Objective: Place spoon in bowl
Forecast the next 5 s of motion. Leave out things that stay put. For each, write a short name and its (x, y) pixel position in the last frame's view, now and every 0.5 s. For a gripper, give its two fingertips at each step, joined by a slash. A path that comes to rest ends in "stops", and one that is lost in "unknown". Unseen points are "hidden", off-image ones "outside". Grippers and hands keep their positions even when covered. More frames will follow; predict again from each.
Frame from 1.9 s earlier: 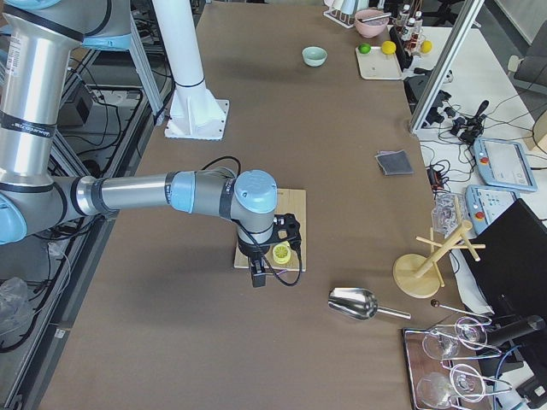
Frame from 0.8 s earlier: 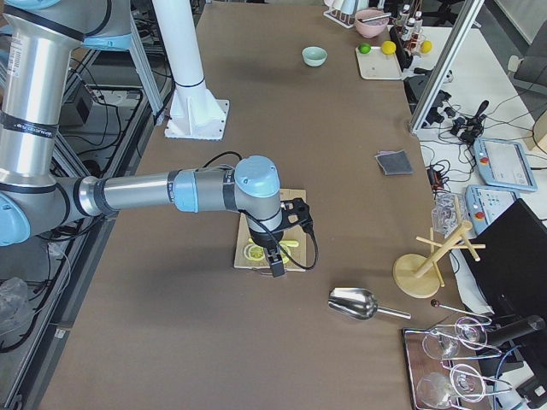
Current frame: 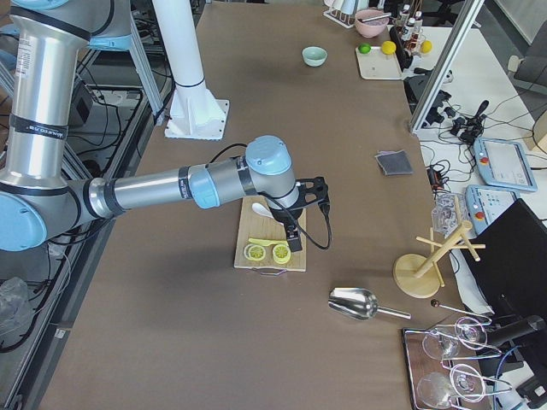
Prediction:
light green bowl: (315, 56) (315, 56) (315, 56) (315, 56) (315, 61) (316, 72) (313, 88) (304, 108) (300, 117) stops
robot's left gripper: outside (322, 10)/(316, 15) (318, 36)/(314, 42) (316, 49)/(312, 54) (317, 55)/(317, 56) (320, 67)/(320, 67) (309, 98)/(309, 99) (303, 109)/(303, 111) (307, 99)/(305, 105) (319, 55)/(315, 60) (324, 18)/(317, 23)
robot's right gripper: (294, 219)/(299, 247) (302, 204)/(302, 229) (302, 196)/(301, 219) (302, 196)/(301, 219) (303, 195)/(301, 218) (302, 196)/(301, 219) (302, 196)/(300, 220) (302, 196)/(300, 219) (301, 195)/(299, 218) (297, 195)/(296, 218) (289, 196)/(282, 217)

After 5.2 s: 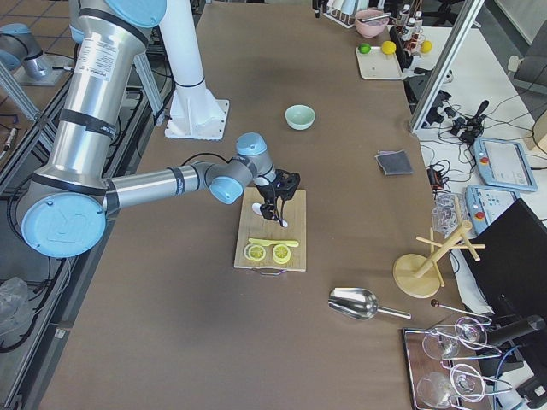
white spoon: (268, 214) (268, 213) (268, 211) (274, 194) (285, 163) (295, 131) (300, 117) (300, 121) (299, 122) (299, 122) hidden
robot's left gripper: (323, 14)/(316, 19) (322, 14)/(315, 18) (322, 14)/(315, 18) (322, 14)/(315, 19) (322, 14)/(315, 19) (322, 15)/(315, 20) (321, 15)/(315, 20) (321, 15)/(315, 20) (323, 9)/(317, 14) outside outside
robot's right gripper: (284, 200)/(276, 219) (278, 209)/(270, 225) (276, 216)/(273, 221) (279, 201)/(277, 205) (296, 160)/(294, 162) (304, 125)/(302, 127) (306, 117)/(303, 119) (309, 105)/(298, 115) (316, 115)/(309, 127) (323, 149)/(324, 165) (312, 196)/(315, 219)

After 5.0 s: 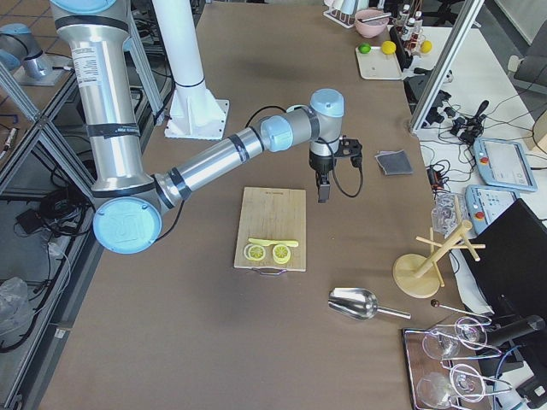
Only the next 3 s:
robot's right gripper: (314, 191)/(317, 214) (291, 242)/(294, 270) (273, 263)/(274, 294) stops

